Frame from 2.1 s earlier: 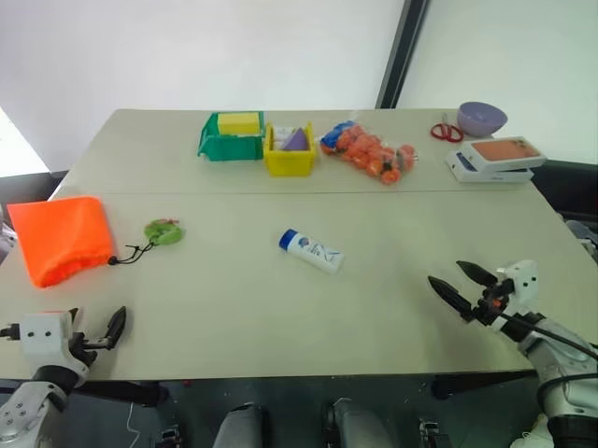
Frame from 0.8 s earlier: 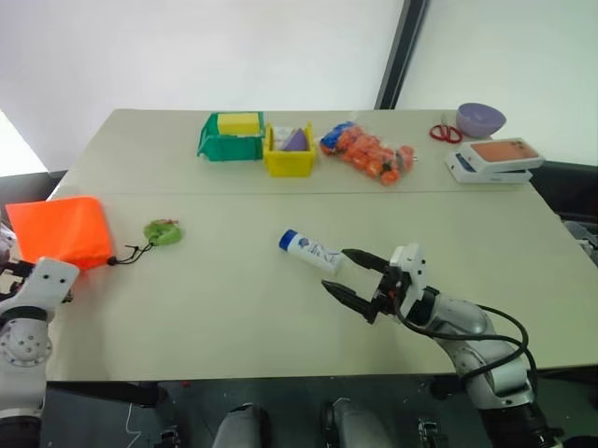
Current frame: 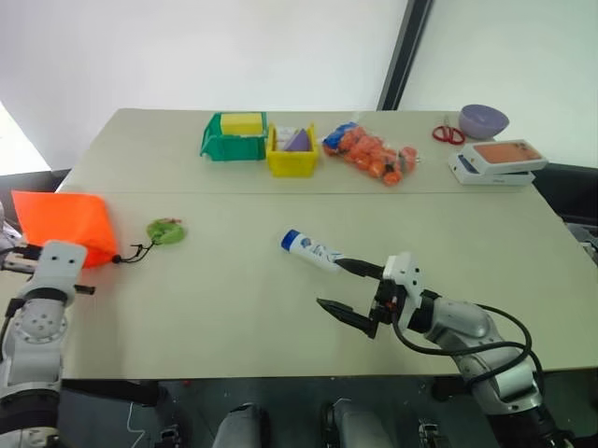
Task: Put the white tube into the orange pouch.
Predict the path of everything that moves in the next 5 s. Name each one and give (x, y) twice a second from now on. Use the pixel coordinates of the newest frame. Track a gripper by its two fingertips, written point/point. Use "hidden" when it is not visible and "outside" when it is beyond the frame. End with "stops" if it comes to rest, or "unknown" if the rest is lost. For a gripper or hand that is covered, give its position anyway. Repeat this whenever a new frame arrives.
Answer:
white tube with blue cap: (313, 251) (314, 251) (313, 250) (315, 250) (314, 250) (301, 261) (279, 279) (267, 271) (245, 259) hidden hidden
orange drawstring pouch: (65, 231) (141, 232) (221, 241) (227, 249) (230, 248) (233, 247) (233, 247) (232, 249) (236, 252) (224, 260) (214, 267)
green fabric charm: (166, 231) (210, 227) (263, 222) (276, 224) (276, 224) (276, 224) (276, 223) (275, 223) (272, 224) (268, 229) (264, 236)
left gripper: (56, 254)/(65, 258) (134, 244)/(140, 248) (208, 243)/(212, 247) (209, 266)/(214, 269) (220, 261)/(224, 263) (230, 256)/(234, 259) (233, 256)/(235, 259) (242, 268)/(246, 271) (249, 276)/(253, 279) (228, 283)/(237, 292) (205, 287)/(221, 302)
right gripper: (316, 299)/(334, 261) (321, 287)/(341, 253) (328, 274)/(350, 244) (320, 270)/(342, 245) (319, 267)/(339, 250) (309, 278)/(326, 263) (290, 298)/(306, 279) (278, 288)/(294, 270) (248, 268)/(259, 254) (241, 260)/(254, 246) (249, 255)/(264, 241)

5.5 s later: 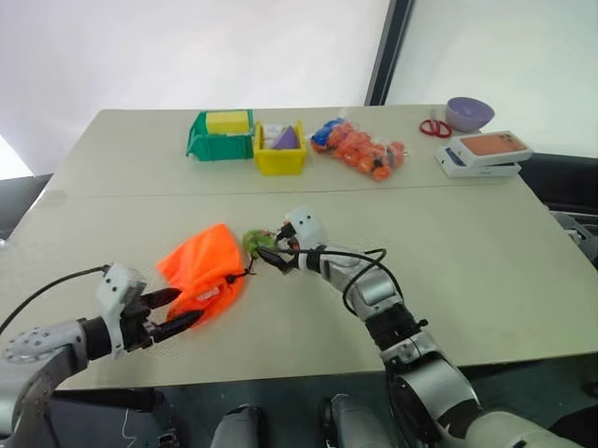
orange drawstring pouch: (204, 274) (210, 274) (228, 268) (226, 269) (222, 269) (222, 268) (226, 267) (226, 266) (231, 268) (239, 271) (242, 274)
green fabric charm: (260, 243) (273, 242) (327, 214) (323, 203) (319, 193) (315, 194) (321, 192) (330, 189) (340, 226) (354, 279) (350, 279)
left gripper: (181, 291)/(205, 312) (178, 262)/(198, 276) (222, 234)/(243, 250) (243, 231)/(263, 255) (259, 234)/(278, 264) (267, 231)/(291, 268) (266, 226)/(290, 260) (277, 225)/(302, 258) (266, 232)/(294, 261) (259, 243)/(281, 270) (301, 236)/(303, 270)
right gripper: (256, 249)/(274, 235) (279, 245)/(284, 241) (333, 220)/(337, 217) (330, 210)/(335, 207) (326, 199)/(332, 197) (321, 200)/(326, 199) (327, 200)/(332, 199) (335, 197)/(339, 196) (346, 233)/(350, 230) (362, 281)/(366, 277) (358, 280)/(362, 275)

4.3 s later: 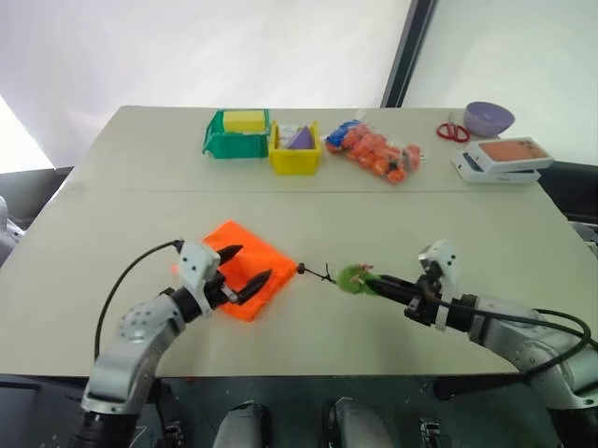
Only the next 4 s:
orange drawstring pouch: (238, 270) (241, 273) (245, 274) (249, 274) (250, 274) (247, 272) (237, 266) (231, 262) (230, 261)
green fabric charm: (356, 279) (352, 279) (352, 274) (352, 266) (351, 263) (350, 261) (377, 235) (390, 236) (372, 251)
left gripper: (243, 245)/(272, 270) (284, 239)/(294, 270) (305, 247)/(304, 279) (308, 257)/(306, 290) (309, 266)/(307, 292) (307, 277)/(306, 285) (292, 274)/(291, 284) (270, 267)/(272, 279) (235, 223)/(250, 250)
right gripper: (363, 282)/(367, 277) (359, 281)/(363, 276) (359, 276)/(363, 271) (360, 268)/(363, 264) (359, 265)/(363, 260) (359, 263)/(363, 259) (383, 239)/(388, 234) (395, 239)/(403, 232) (371, 260)/(392, 242)

